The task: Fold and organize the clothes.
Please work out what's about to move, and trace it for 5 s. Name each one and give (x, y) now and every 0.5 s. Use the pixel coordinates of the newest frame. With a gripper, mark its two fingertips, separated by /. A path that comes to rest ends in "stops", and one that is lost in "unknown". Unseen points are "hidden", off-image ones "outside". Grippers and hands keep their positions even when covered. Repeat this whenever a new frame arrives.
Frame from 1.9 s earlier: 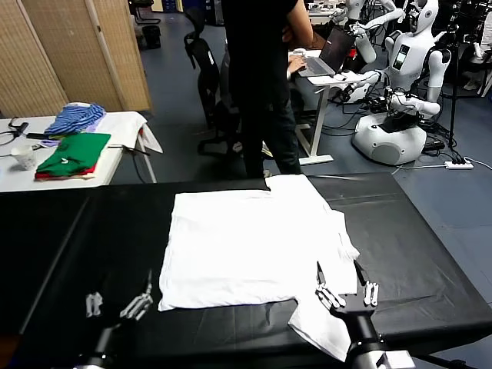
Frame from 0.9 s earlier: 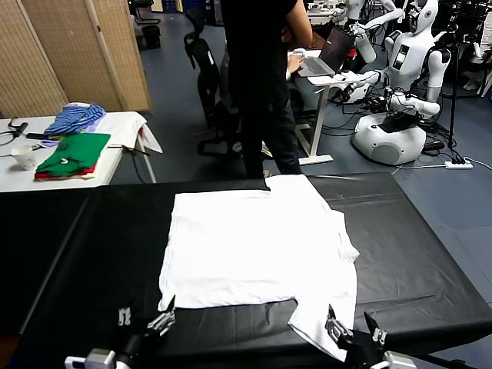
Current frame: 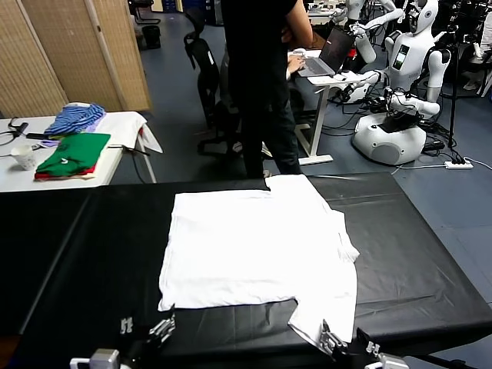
white T-shirt: (263, 251) (263, 251) (264, 251) (264, 253) (263, 262) (260, 265) (259, 250) (258, 246) (258, 243) stops
robot's left gripper: (148, 307)/(181, 308) (168, 308)/(177, 308) (174, 309)/(177, 309) (171, 310)/(174, 310) (161, 326)/(164, 327) (157, 310)/(161, 311) (164, 292)/(167, 293) (164, 274)/(167, 274) (164, 269)/(167, 269) (166, 267)/(169, 267) (167, 266)/(170, 266)
robot's right gripper: (354, 332)/(318, 322) (346, 333)/(326, 327) (340, 332)/(335, 331) (342, 339)/(338, 337) (345, 355)/(342, 354) (347, 315)/(344, 314) (349, 273)/(345, 272) (345, 252)/(342, 252) (336, 240)/(333, 239) (329, 232)/(326, 231) (326, 230)/(323, 230)

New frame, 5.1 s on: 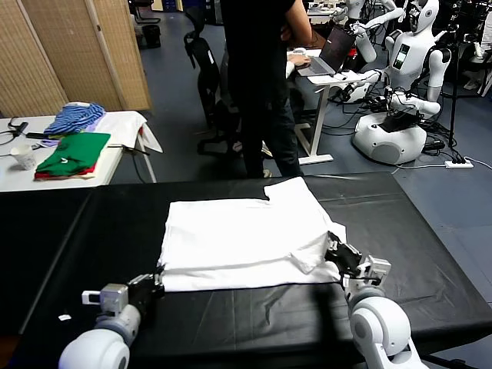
white T-shirt: (258, 241) (258, 241) (258, 241) (258, 241) (257, 243) (256, 246) (255, 249) (254, 249) (254, 249) (255, 250) (256, 257)
robot's left gripper: (167, 266)/(170, 266) (155, 260)/(171, 260) (144, 265)/(177, 267) (149, 281)/(181, 281) (153, 283)/(179, 282) (167, 289)/(172, 289) (166, 306)/(169, 306) (167, 307)/(170, 308) (167, 306)/(170, 306) (167, 307)/(170, 307) (163, 316)/(166, 317)
robot's right gripper: (325, 230)/(322, 230) (347, 233)/(316, 229) (352, 251)/(320, 249) (358, 275)/(326, 273) (356, 279)/(326, 277) (350, 282)/(332, 281) (352, 292)/(338, 291) (353, 279)/(339, 278) (352, 286)/(339, 285) (347, 285)/(344, 285) (350, 303)/(347, 302)

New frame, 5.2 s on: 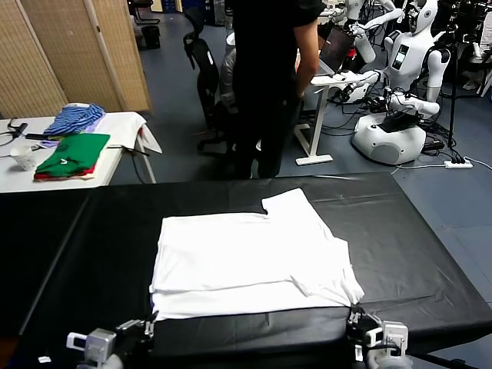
white T-shirt: (257, 261) (254, 268) (254, 270) stops
robot's left gripper: (159, 319)/(162, 320) (158, 324)/(161, 325) (156, 323)/(159, 324) (156, 323)/(159, 324) (130, 319)/(164, 330) (112, 292)/(149, 299) (136, 242)/(167, 243) (147, 226)/(176, 228) (143, 221)/(171, 222) (152, 229)/(179, 230) (154, 228)/(181, 229)
robot's right gripper: (350, 306)/(347, 306) (349, 313)/(346, 313) (352, 314)/(348, 314) (356, 317)/(348, 317) (383, 326)/(343, 323) (373, 279)/(336, 279) (359, 219)/(328, 220) (332, 198)/(305, 201) (310, 198)/(285, 201) stops

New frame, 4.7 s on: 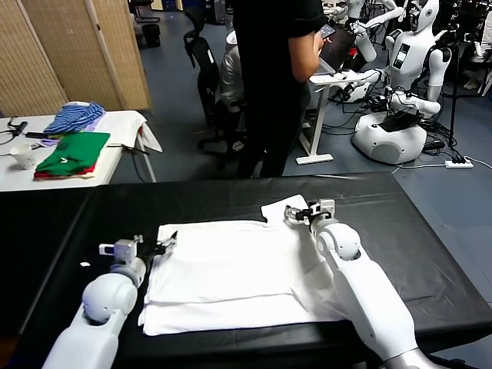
white T-shirt: (253, 273) (253, 273) (253, 273) (253, 273) (253, 273) (253, 272) (252, 272) (252, 278) (251, 285) (250, 289) (250, 291)
robot's left gripper: (153, 229)/(181, 230) (154, 227)/(182, 228) (157, 227)/(184, 227) (169, 226)/(177, 227) (169, 227)/(172, 227) (166, 225)/(169, 225) (159, 225)/(162, 225) (159, 244)/(162, 245) (158, 264)/(161, 264) (154, 269)/(157, 269) (156, 271)/(159, 271)
robot's right gripper: (310, 200)/(285, 202) (303, 201)/(290, 202) (301, 203)/(292, 204) (300, 204)/(293, 204) (298, 204)/(296, 204) (303, 198)/(301, 198) (309, 202)/(307, 202) (321, 224)/(318, 224) (328, 242)/(325, 242) (331, 264)/(328, 264) (334, 274)/(331, 274)

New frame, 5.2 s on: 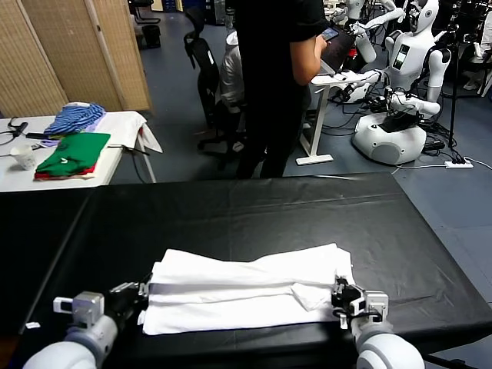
white T-shirt: (250, 291) (251, 293) (250, 293) (249, 294) (247, 294) (245, 294) (245, 294) (245, 294) (237, 293) (204, 288) (197, 287)
robot's left gripper: (155, 274)/(158, 275) (153, 298)/(156, 298) (152, 307)/(155, 307) (155, 314)/(158, 315) (126, 303)/(157, 309) (130, 299)/(164, 298) (136, 303)/(168, 300) (159, 303)/(162, 303) (155, 296)/(158, 296) (97, 277)/(101, 277) (113, 261)/(117, 261)
robot's right gripper: (333, 275)/(330, 275) (331, 277)/(328, 277) (331, 275)/(329, 275) (331, 277)/(328, 277) (347, 276)/(315, 275) (353, 272)/(319, 271) (358, 269)/(323, 267) (359, 269)/(324, 267) (362, 270)/(327, 267) (363, 268)/(328, 265) (362, 272)/(327, 269)

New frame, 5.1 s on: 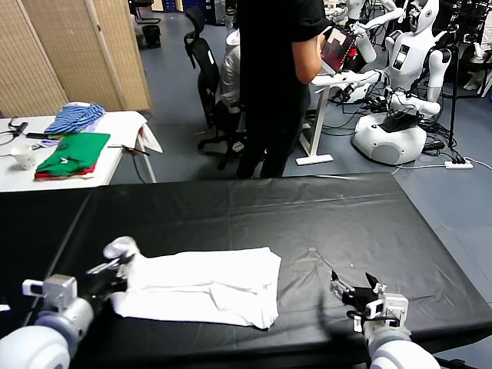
white T-shirt: (196, 287) (217, 285) (226, 286) (228, 287) stops
robot's left gripper: (132, 256)/(135, 256) (195, 248)/(198, 249) (234, 261)/(237, 262) (257, 264)/(260, 265) (268, 273)/(271, 274) (277, 272)/(306, 286) (240, 284)/(269, 306) (211, 279)/(241, 296) (189, 268)/(220, 279) stops
robot's right gripper: (362, 274)/(327, 271) (364, 283)/(328, 278) (363, 288)/(328, 282) (364, 289)/(329, 283) (362, 289)/(327, 283) (359, 286)/(323, 281) (342, 270)/(307, 270) (298, 256)/(267, 265) (283, 249)/(254, 260) (290, 251)/(261, 261) (301, 255)/(272, 262)

